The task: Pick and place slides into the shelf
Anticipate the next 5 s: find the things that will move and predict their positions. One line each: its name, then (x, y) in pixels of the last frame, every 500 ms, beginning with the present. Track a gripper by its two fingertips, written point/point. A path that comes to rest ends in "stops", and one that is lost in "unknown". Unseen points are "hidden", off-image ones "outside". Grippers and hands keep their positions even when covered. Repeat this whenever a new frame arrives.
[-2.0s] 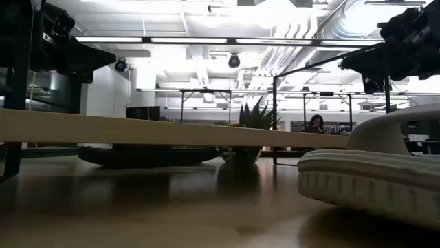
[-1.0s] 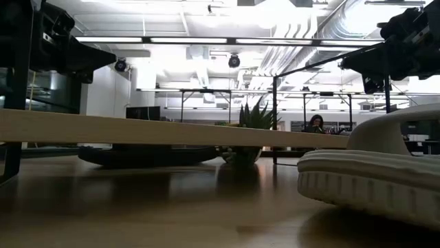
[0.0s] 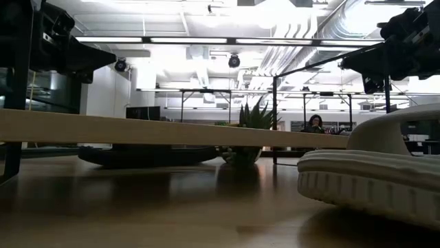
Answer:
robot's right gripper: (342, 65)/(342, 65) (342, 65)/(342, 65) (342, 62)/(342, 62) (345, 20)/(345, 20) outside outside (345, 11)/(349, 13) (339, 50)/(343, 54) (334, 75)/(339, 79) (364, 105)/(370, 109) (357, 123)/(361, 127)

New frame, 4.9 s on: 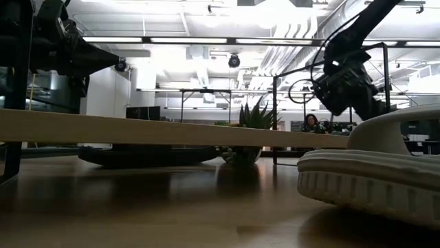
black slide sandal: hidden hidden hidden hidden hidden hidden hidden hidden hidden (347, 123) (330, 93)
robot's right gripper: (365, 122)/(370, 126) (350, 123)/(352, 128) (347, 123)/(348, 130) (347, 123)/(345, 133) (358, 130)/(356, 141) (356, 130)/(355, 140) (357, 133)/(356, 136) (359, 135)/(359, 135) (356, 127)/(356, 127) (343, 115)/(343, 115) (325, 91)/(325, 91)

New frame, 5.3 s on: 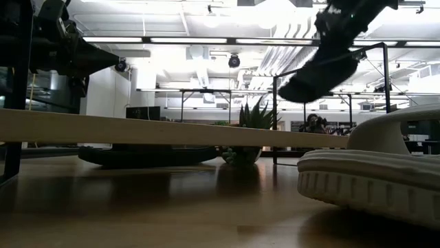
black slide sandal: (320, 74) (299, 48) (277, 22) (261, 7) (253, 8) (256, 1) (263, 19) (269, 36) (271, 49) (261, 50) (261, 65)
robot's right gripper: (310, 65)/(310, 65) (289, 8)/(289, 8) outside outside outside outside outside outside (267, 16)/(267, 16) (262, 15)/(262, 15) (256, 24)/(256, 24)

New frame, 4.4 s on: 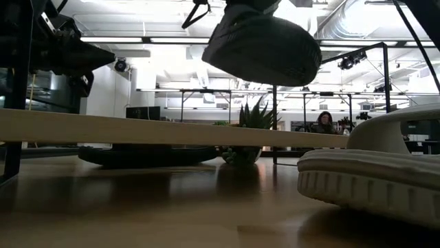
black slide sandal: (261, 48) (261, 62) (261, 77) (265, 86) (272, 99) stops
robot's left gripper: (117, 51)/(117, 51) (116, 51)/(116, 51) (116, 51)/(116, 51) (116, 51)/(116, 51) (116, 51)/(116, 51) (116, 51)/(116, 51) (108, 33)/(108, 33) (129, 28)/(128, 28) (148, 42)/(148, 42) (155, 53)/(153, 51) (163, 69)/(151, 61)
robot's right gripper: (262, 15)/(262, 15) (257, 22)/(257, 23) (265, 40)/(265, 40) (258, 42)/(254, 48) (253, 37)/(238, 59) (192, 2)/(189, 12) outside outside/(227, 1) (251, 21)/(251, 24) (291, 30)/(291, 32) (323, 65)/(323, 68)

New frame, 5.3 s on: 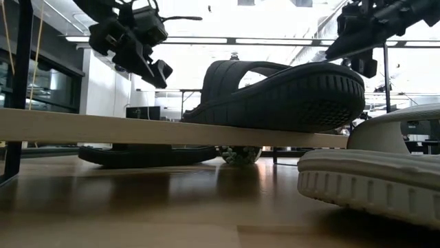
black slide sandal: (148, 149) (148, 149) (148, 149) (148, 149) (146, 149) (145, 149) (151, 141) (159, 130) (169, 113) (172, 87) (169, 61)
robot's left gripper: (166, 80)/(154, 72) (172, 98)/(157, 91) (170, 113)/(154, 104) (161, 125)/(144, 116) (154, 131)/(136, 121) (147, 128)/(140, 123) (147, 122)/(146, 121) (159, 105)/(159, 105) (174, 86)/(173, 86) (175, 62)/(175, 62) (172, 38)/(171, 38)

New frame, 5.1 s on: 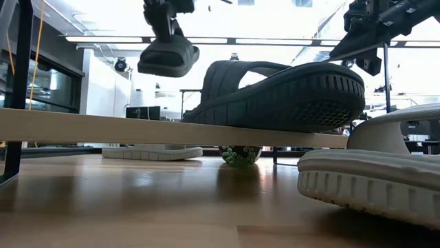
black slide sandal: (168, 56) (157, 41) (146, 26) (142, 13) (147, 8) (153, 17) (155, 23) (146, 20) (135, 18) (125, 28) (117, 37)
robot's left gripper: (170, 35)/(169, 35) (161, 14)/(161, 14) outside outside outside outside outside outside outside outside outside
robot's right gripper: (329, 57)/(329, 59) (330, 51)/(330, 54) (327, 34)/(326, 37) (327, 10)/(326, 13) outside outside outside/(304, 1) outside outside stops

